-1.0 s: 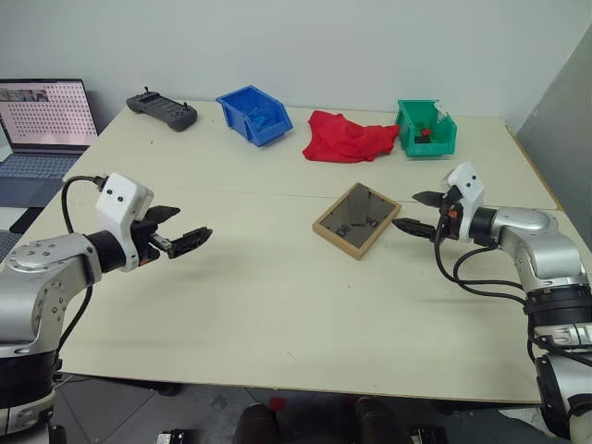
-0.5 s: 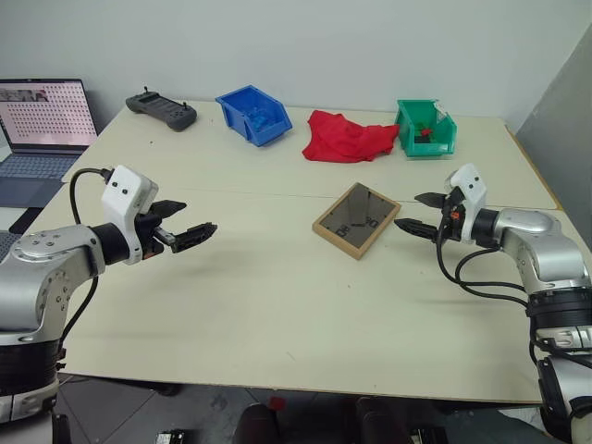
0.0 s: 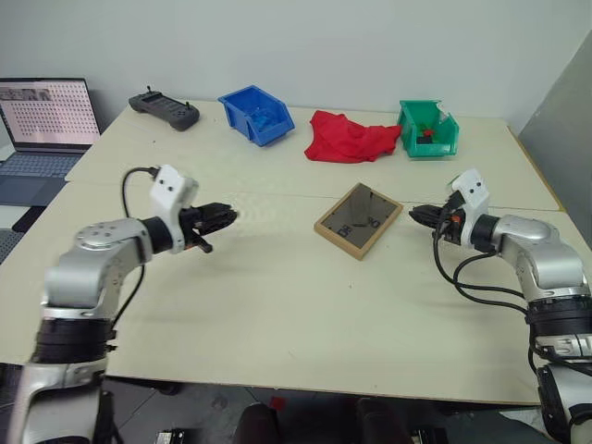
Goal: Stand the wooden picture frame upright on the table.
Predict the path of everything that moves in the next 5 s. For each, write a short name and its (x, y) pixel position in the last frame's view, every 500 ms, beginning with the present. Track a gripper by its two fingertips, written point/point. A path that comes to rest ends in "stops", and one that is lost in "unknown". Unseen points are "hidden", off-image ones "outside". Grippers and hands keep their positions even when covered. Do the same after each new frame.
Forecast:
wooden picture frame: (357, 220) (355, 223) (353, 226) (310, 267) (302, 281) (302, 281) (294, 280) (287, 280) (283, 268) (275, 230) (269, 200)
left gripper: (238, 215)/(231, 207) (281, 224)/(276, 219) (325, 234)/(321, 231) (303, 279)/(300, 275) (247, 306)/(242, 302) (260, 306)/(253, 310) (273, 307)/(265, 312) (286, 308)/(276, 315) (294, 301)/(284, 310) (291, 268)/(282, 276) (289, 242)/(280, 250)
right gripper: (409, 213)/(413, 208) (392, 216)/(395, 211) (375, 218)/(376, 215) (336, 260)/(339, 256) (350, 269)/(353, 265) (343, 264)/(347, 260) (335, 270)/(339, 267) (328, 277)/(332, 273) (319, 270)/(325, 263) (277, 231)/(292, 208) (243, 204)/(265, 166)

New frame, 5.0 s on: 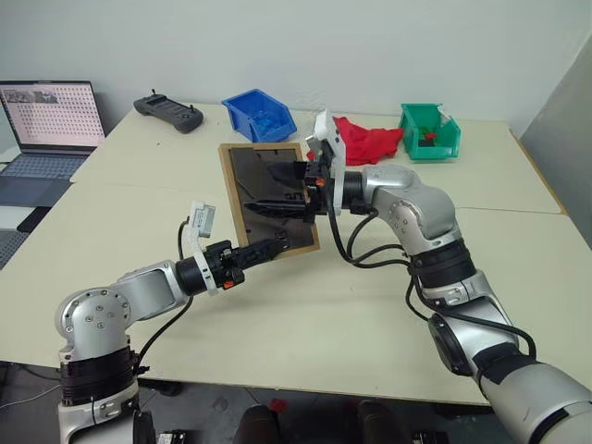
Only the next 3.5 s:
wooden picture frame: (269, 200) (280, 217) (280, 225) (292, 232) (301, 239) (306, 205) (303, 203) (311, 201)
left gripper: (289, 242)/(280, 250) (298, 260)/(289, 267) (295, 265)/(286, 273) (302, 273)/(290, 284) (306, 279)/(292, 294) (246, 227)/(235, 243) (264, 244)/(227, 230) (267, 251)/(232, 236)
right gripper: (243, 204)/(265, 166) (287, 230)/(298, 193) (359, 205)/(373, 158) (330, 201)/(339, 185) (305, 198)/(313, 207) (316, 196)/(319, 206) (304, 236)/(313, 229) (312, 246)/(323, 228)

